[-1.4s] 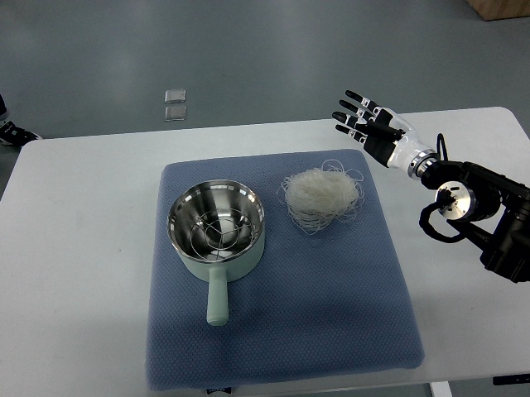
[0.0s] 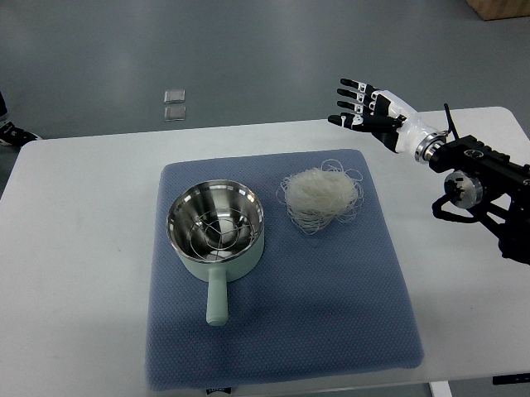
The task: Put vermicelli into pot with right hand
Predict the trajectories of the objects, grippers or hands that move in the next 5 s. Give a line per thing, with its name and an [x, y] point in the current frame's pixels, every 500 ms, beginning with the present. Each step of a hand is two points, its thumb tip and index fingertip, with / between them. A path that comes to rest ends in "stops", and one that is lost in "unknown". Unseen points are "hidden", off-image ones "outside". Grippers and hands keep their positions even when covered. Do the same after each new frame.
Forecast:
white vermicelli bundle: [321, 195] [321, 195] [321, 195] [321, 195] [320, 194] [320, 190] [305, 167] [254, 142] [215, 174] [218, 218] [217, 218]
five-fingered robot hand: [329, 119]/[341, 81] [317, 151]/[316, 98] [329, 185]/[303, 136] [325, 208]/[295, 160] [332, 209]/[307, 164] [327, 190]/[315, 157] [309, 158]/[304, 128] [260, 131]/[251, 95] [221, 157]/[200, 119] [223, 193]/[166, 136] [248, 166]/[225, 102]

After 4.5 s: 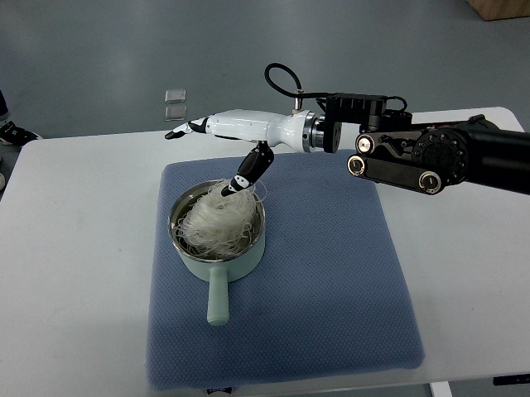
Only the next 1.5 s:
five-fingered robot hand: [223, 194]/[166, 136] [247, 166]/[224, 102] [294, 138]/[307, 94] [303, 128]/[320, 100]

